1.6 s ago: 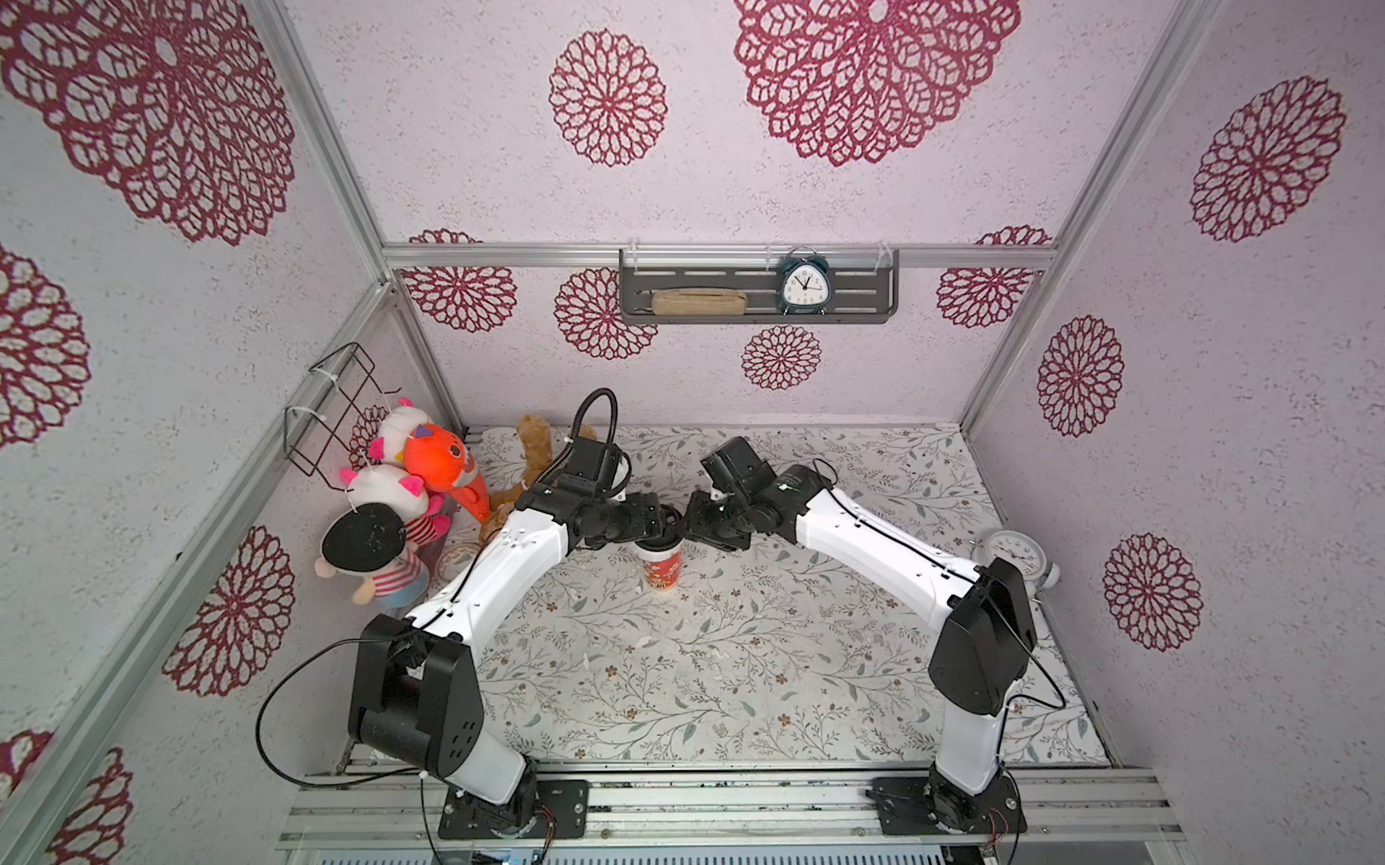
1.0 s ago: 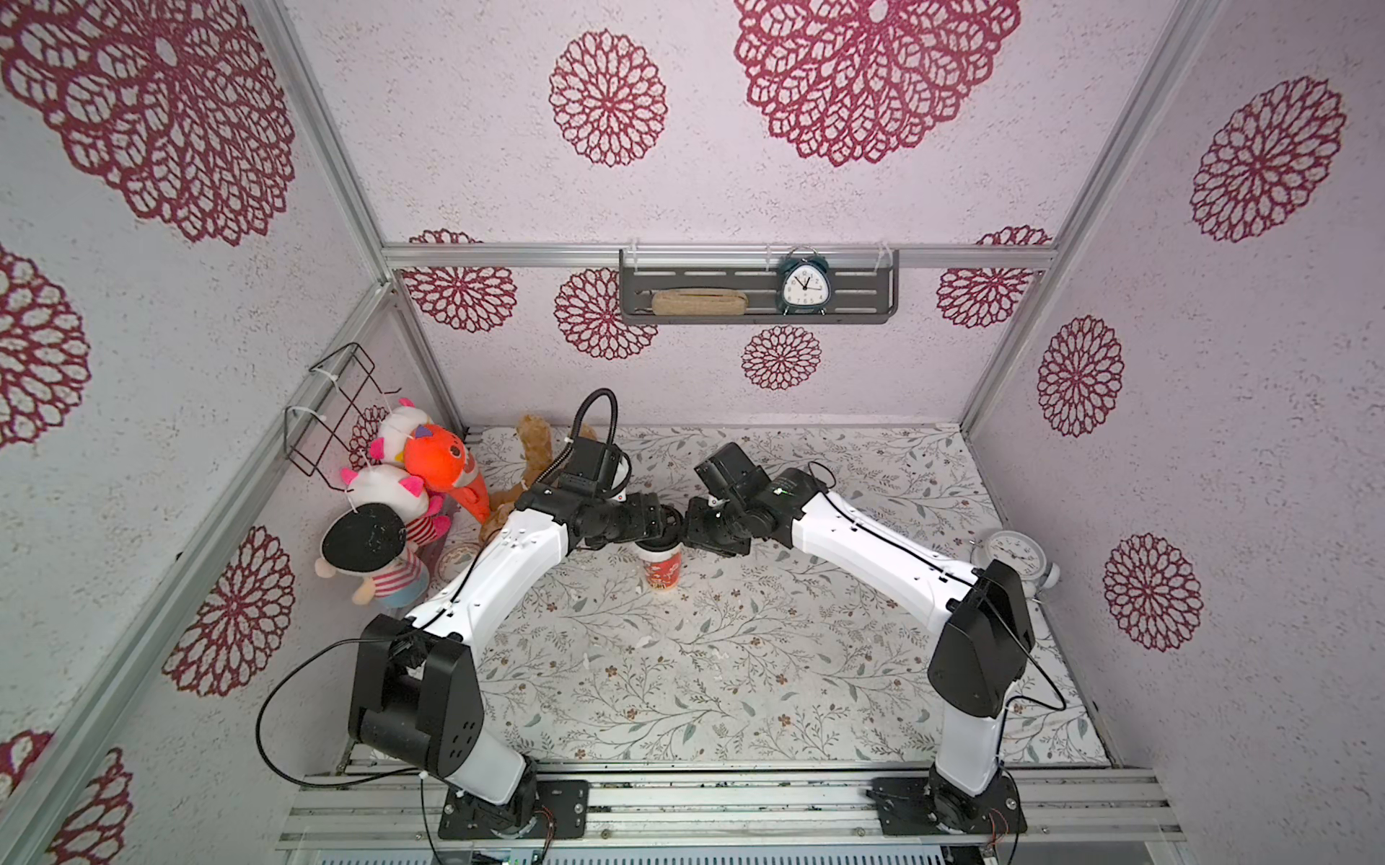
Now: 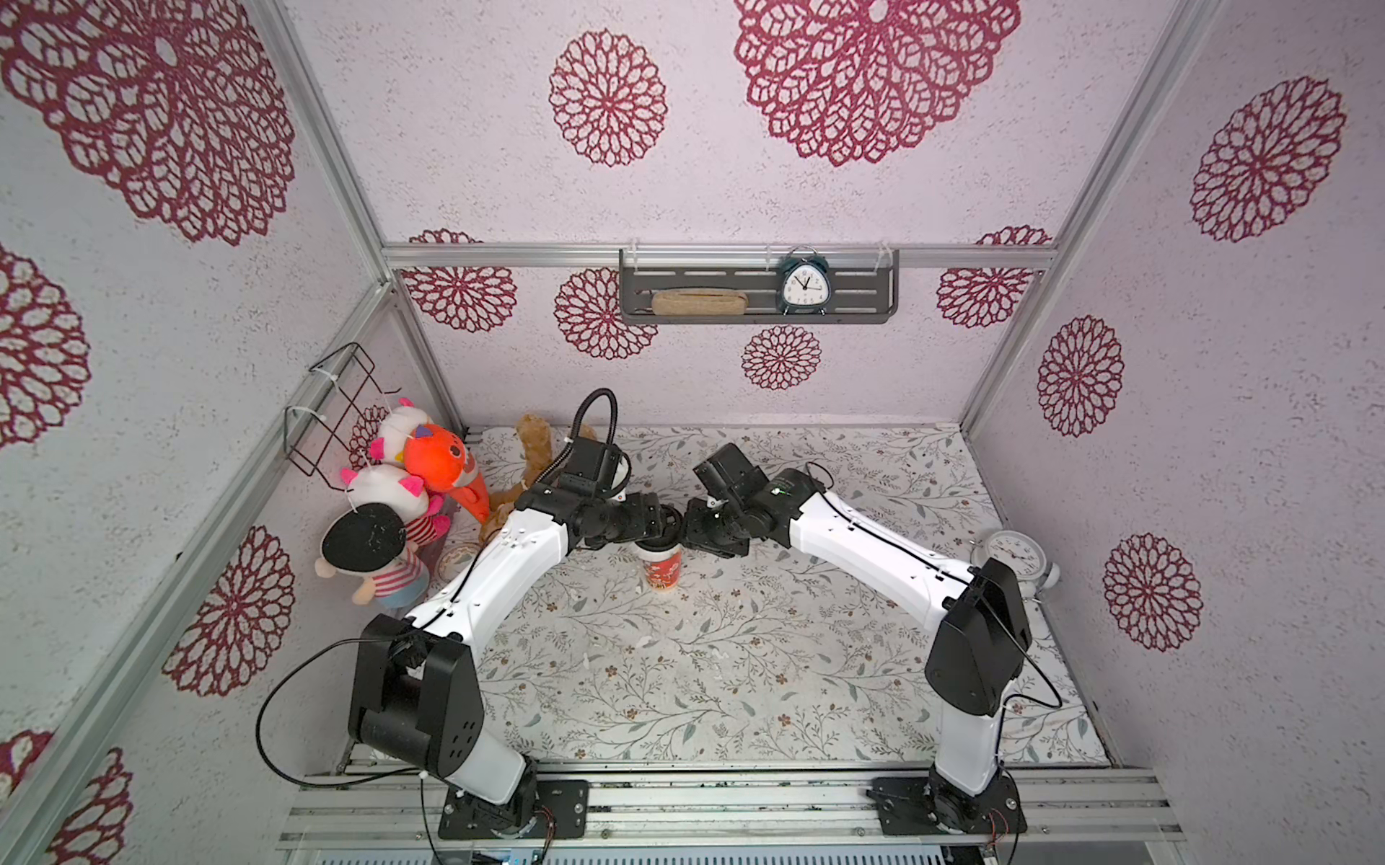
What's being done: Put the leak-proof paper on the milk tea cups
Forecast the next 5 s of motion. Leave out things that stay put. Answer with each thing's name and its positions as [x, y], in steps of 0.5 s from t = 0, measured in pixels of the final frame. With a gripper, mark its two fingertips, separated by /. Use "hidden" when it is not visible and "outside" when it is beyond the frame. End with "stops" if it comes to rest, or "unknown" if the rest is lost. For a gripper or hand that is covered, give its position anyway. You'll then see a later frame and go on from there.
robot's left gripper: [624, 534]/[664, 527] [622, 534]/[662, 526] [622, 534]/[662, 526] [620, 531]/[663, 523] [607, 532]/[660, 524] [608, 504]/[662, 498] [599, 506]/[653, 501] [534, 522]/[590, 507] [452, 581]/[509, 553] [443, 562]/[497, 536] [476, 529]/[528, 517]
robot's right gripper: [678, 540]/[697, 545] [675, 543]/[693, 548] [676, 537]/[696, 541] [701, 487]/[727, 492] [709, 500]/[735, 505] [709, 505]/[735, 510] [712, 513]/[737, 517] [770, 509]/[796, 514] [906, 568]/[947, 577] [911, 565]/[950, 573] [895, 543]/[950, 551]

